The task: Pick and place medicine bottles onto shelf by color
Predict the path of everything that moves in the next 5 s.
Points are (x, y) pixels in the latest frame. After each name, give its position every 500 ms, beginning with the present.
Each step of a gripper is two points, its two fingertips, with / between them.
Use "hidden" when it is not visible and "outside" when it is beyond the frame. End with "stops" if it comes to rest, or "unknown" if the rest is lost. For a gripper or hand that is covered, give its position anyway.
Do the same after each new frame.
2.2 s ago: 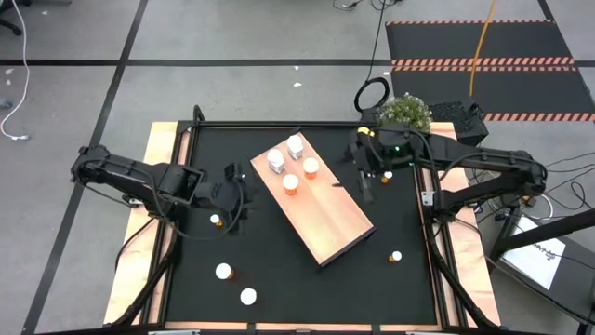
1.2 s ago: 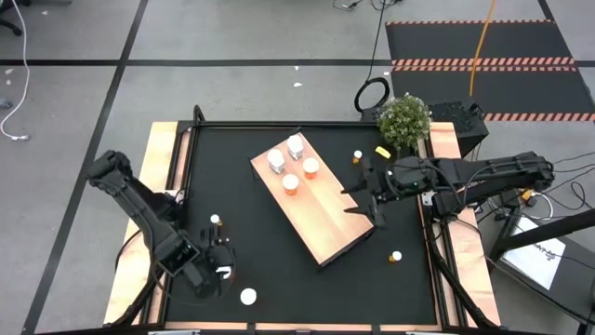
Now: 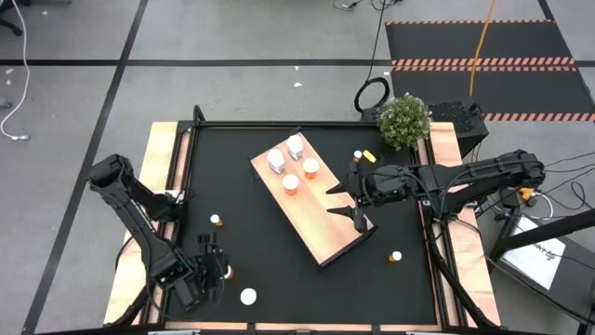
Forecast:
large orange bottle with white cap: (225, 272) hidden hidden (225, 272) (226, 270) (230, 269) (246, 257) (267, 240) (277, 225) (284, 220) (290, 222)
left gripper: (226, 258)/(225, 281) (230, 260)/(228, 282) (231, 261)/(229, 282) (226, 262)/(224, 280) (226, 262)/(224, 279) (230, 260)/(228, 277) (245, 249)/(243, 265) (266, 231)/(262, 248) (276, 216)/(273, 234) (283, 211)/(279, 229) (289, 212)/(285, 230)
right gripper: (325, 193)/(326, 210) (334, 193)/(335, 210) (338, 192)/(340, 210) (338, 192)/(339, 210) (337, 192)/(339, 210) (331, 189)/(332, 207) (321, 187)/(321, 206) (308, 189)/(307, 207) (294, 202)/(296, 221) (287, 209)/(291, 228) (286, 211)/(291, 230)

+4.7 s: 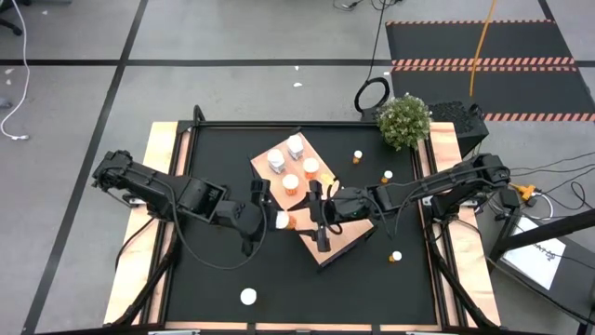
large orange bottle with white cap: (285, 221) (294, 222) (295, 223) (297, 219) (307, 202) (317, 191) (320, 190) stops
left gripper: (284, 211)/(281, 229) (292, 213)/(288, 231) (295, 214)/(290, 233) (293, 205)/(289, 235) (283, 207)/(282, 238) (274, 215)/(277, 245) (273, 217)/(278, 247) (275, 215)/(279, 245) (275, 215)/(279, 245) (275, 215)/(279, 245) (271, 220)/(273, 250)
right gripper: (286, 210)/(291, 230) (286, 211)/(291, 231) (289, 213)/(293, 232) (294, 210)/(298, 228) (305, 193)/(308, 210) (316, 181)/(317, 199) (319, 181)/(321, 198) (321, 181)/(322, 198) stops

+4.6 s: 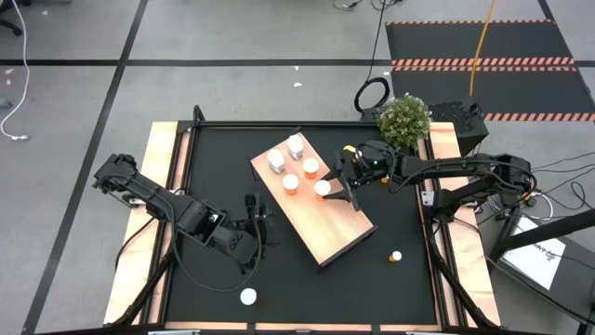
large orange bottle with white cap: (248, 296) (248, 296) (248, 296) (248, 296) (248, 296) (248, 296) (249, 295) (254, 288) (265, 268) (285, 227) (297, 203)
left gripper: (275, 215)/(279, 245) (270, 221)/(272, 252) (264, 228)/(265, 258) (257, 244)/(258, 274) (247, 275)/(249, 304) (246, 287)/(249, 314) (252, 285)/(254, 307) (255, 279)/(257, 298) (264, 260)/(264, 277) (284, 218)/(282, 235) (298, 195)/(296, 212)
right gripper: (320, 180)/(323, 197) (325, 178)/(328, 196) (331, 176)/(333, 194) (337, 173)/(339, 193) (345, 168)/(348, 191) (349, 166)/(353, 189) (351, 163)/(353, 187) (351, 163)/(353, 187) (350, 163)/(353, 187) (349, 164)/(351, 187) (347, 167)/(350, 189)

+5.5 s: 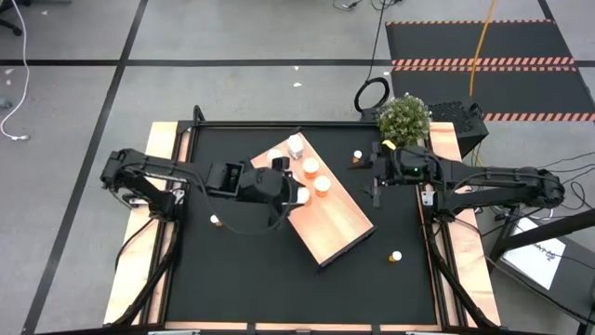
left gripper: (304, 187)/(301, 205) (304, 190)/(301, 207) (304, 190)/(301, 207) (304, 189)/(301, 207) (306, 185)/(302, 210) (302, 183)/(299, 208) (287, 177)/(285, 200) (271, 171)/(271, 191) (259, 166)/(259, 184) stops
right gripper: (347, 167)/(350, 190) (347, 168)/(350, 191) (347, 168)/(350, 191) (347, 168)/(350, 191) (347, 168)/(350, 191) (352, 158)/(352, 179) (353, 155)/(352, 173) (353, 152)/(352, 168) (353, 150)/(352, 164) stops

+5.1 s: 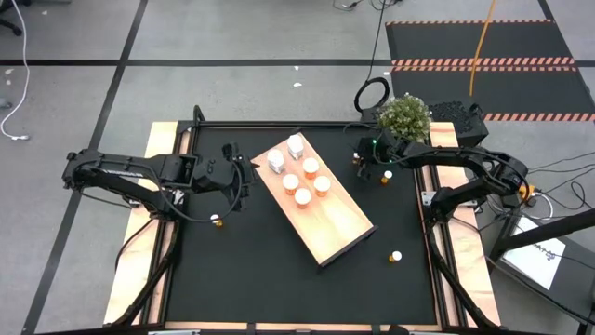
small amber bottle with white cap: (357, 157) (357, 156) (354, 168) (351, 180) (345, 194) (335, 201) stops
left gripper: (260, 166)/(260, 183) (260, 166)/(260, 183) (259, 170)/(259, 188) (257, 175)/(257, 192) (256, 179)/(257, 196) (257, 180)/(258, 196) (257, 180)/(258, 196) (257, 180)/(258, 196) (254, 185)/(255, 202) (249, 198)/(250, 215) (241, 204)/(242, 222)
right gripper: (356, 151)/(354, 160) (358, 149)/(357, 158) (355, 161)/(355, 170) (353, 173)/(353, 183) (346, 187)/(347, 197) (334, 194)/(335, 205) (333, 194)/(335, 206) (332, 194)/(334, 206) (336, 192)/(337, 207) (344, 187)/(345, 202) (351, 182)/(352, 197)

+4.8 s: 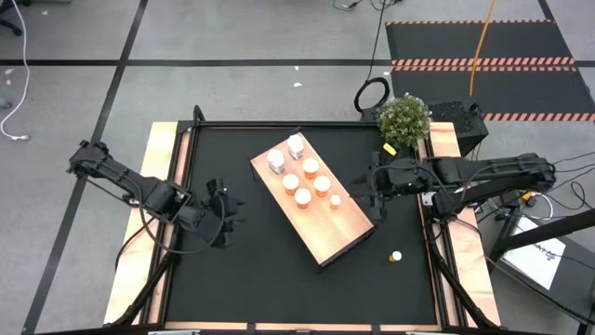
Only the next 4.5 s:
small amber bottle with white cap: hidden hidden (217, 221) hidden hidden hidden hidden hidden hidden (250, 221)
left gripper: (245, 203)/(246, 221) (235, 206)/(235, 224) (225, 209)/(224, 227) (221, 211)/(219, 227) (220, 212)/(217, 226) (219, 213)/(216, 225) (218, 215)/(216, 224) (219, 215)/(216, 224) (232, 214)/(229, 224) (247, 213)/(244, 223)

